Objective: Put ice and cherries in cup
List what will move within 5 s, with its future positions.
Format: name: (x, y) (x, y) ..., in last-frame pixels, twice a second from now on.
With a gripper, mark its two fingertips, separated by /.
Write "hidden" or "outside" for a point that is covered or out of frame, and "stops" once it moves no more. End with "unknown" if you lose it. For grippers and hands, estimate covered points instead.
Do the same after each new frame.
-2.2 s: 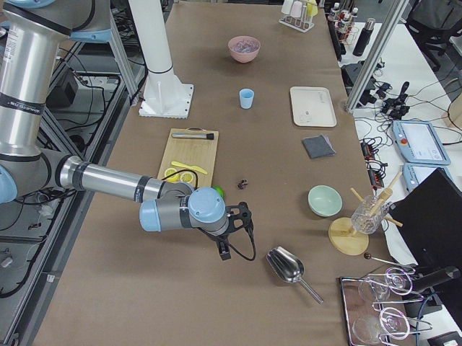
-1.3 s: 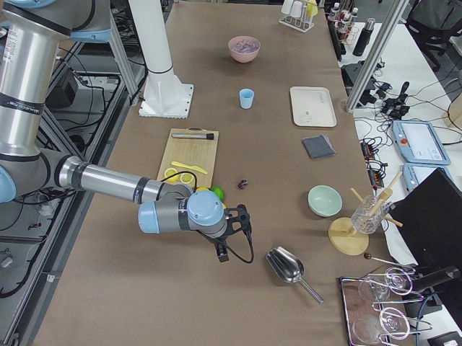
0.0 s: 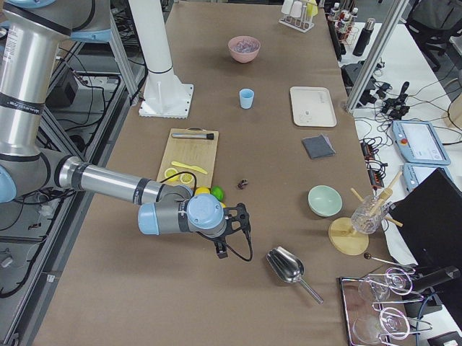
robot's left gripper: outside (256, 2)/(253, 7) (254, 13)/(252, 18) (247, 27)/(246, 31) (241, 38)/(239, 41) (238, 44)/(237, 47) (237, 46)/(235, 49) (237, 48)/(234, 51) stops

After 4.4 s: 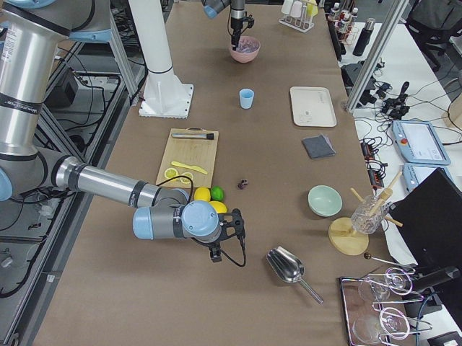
clear ice cube: (235, 49) (236, 46) (237, 42) (238, 41) (239, 57) (240, 74) (242, 87) (246, 92) hidden hidden hidden
robot's left gripper: (236, 49)/(234, 52) (235, 50)/(233, 53) (234, 50)/(233, 52) (239, 40)/(238, 41) (243, 47)/(243, 48) (242, 73)/(242, 73) (242, 88)/(242, 90) (246, 90)/(246, 91) (252, 83)/(251, 86) (256, 57)/(254, 61) (249, 36)/(246, 41)
robot's right gripper: (213, 228)/(218, 253) (213, 227)/(218, 253) (214, 227)/(218, 253) (214, 227)/(219, 253) (214, 227)/(219, 252) (214, 228)/(218, 253) (214, 228)/(218, 254) (219, 222)/(225, 247) (225, 209)/(232, 233) (229, 192)/(234, 215) (228, 188)/(233, 211)

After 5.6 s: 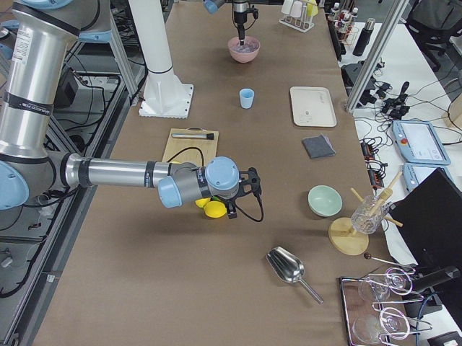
clear ice cube: (243, 50) (243, 50) (243, 50) (243, 50) (243, 48) (243, 46) (243, 53) (245, 67) (245, 78) (246, 88) hidden
robot's left gripper: (241, 41)/(242, 46) (241, 45)/(242, 50) (243, 49)/(244, 54) (242, 53)/(243, 57) (242, 54)/(242, 56) (242, 51)/(243, 52) (244, 46)/(244, 47) (244, 65)/(244, 66) (243, 82)/(244, 84) (245, 85)/(245, 87) (250, 77)/(250, 82)

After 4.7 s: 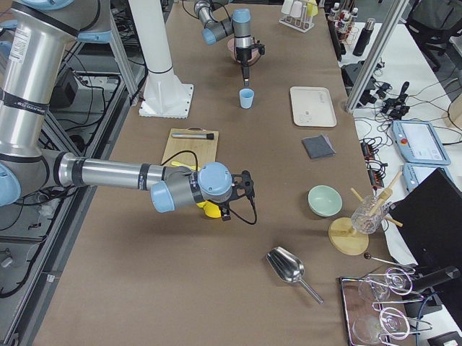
robot's left gripper: (246, 83)/(247, 87) (255, 67)/(254, 72) (262, 45)/(258, 51) (260, 37)/(254, 42) (256, 40)/(250, 46) (253, 45)/(246, 51) (252, 48)/(245, 54) (250, 51)/(245, 56) (249, 53)/(246, 56) (248, 51)/(246, 53) (251, 46)/(249, 47)

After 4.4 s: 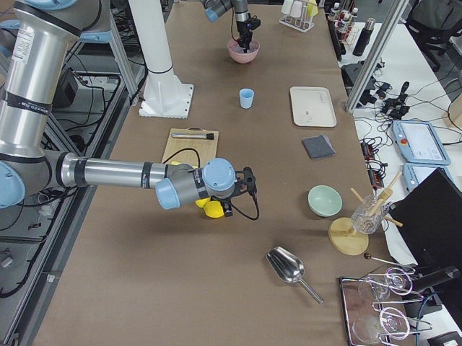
clear ice cube: (247, 50) (249, 52) (249, 57) (247, 71) (245, 84) hidden hidden hidden hidden hidden hidden
dark red cherries: hidden hidden hidden hidden (243, 185) (243, 185) (243, 185) (243, 184) (243, 183) (243, 179) (244, 146)
robot's left gripper: (248, 52)/(246, 54) (251, 46)/(249, 47) (248, 63)/(246, 64) (242, 83)/(241, 85) (245, 89)/(243, 91) (247, 83)/(243, 89) (246, 79)/(243, 86) (246, 79)/(242, 85) (245, 77)/(242, 84) (245, 75)/(241, 82) (249, 60)/(245, 67)
robot's right gripper: (222, 186)/(227, 209) (224, 184)/(230, 208) (235, 173)/(240, 195) (246, 161)/(251, 182) (248, 155)/(254, 174) (247, 163)/(253, 180) (242, 175)/(247, 188) (241, 177)/(244, 186) (240, 178)/(243, 185) (242, 179)/(242, 180) (249, 153)/(249, 153)

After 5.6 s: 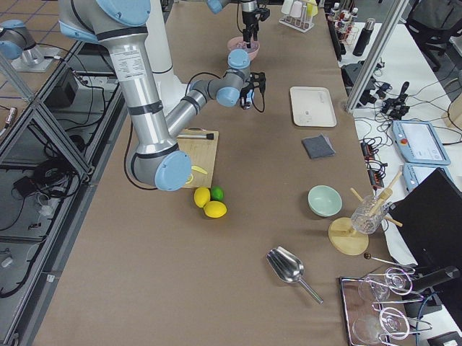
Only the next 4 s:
dark red cherries: (245, 107) (245, 101) (245, 94) (245, 88) hidden hidden hidden hidden hidden
robot's left gripper: (256, 42)/(249, 49) (258, 42)/(252, 48) (257, 42)/(250, 48) (257, 43)/(250, 49) (257, 42)/(250, 48) (260, 35)/(255, 41) (260, 15)/(255, 20) outside/(250, 6) outside/(250, 2)
robot's right gripper: (244, 103)/(244, 103) (240, 87)/(240, 88) (240, 86)/(240, 86) (244, 85)/(244, 85) (248, 85)/(248, 90) (254, 90)/(254, 104) (256, 129)/(261, 145) (244, 185)/(252, 205) (233, 208)/(241, 230)

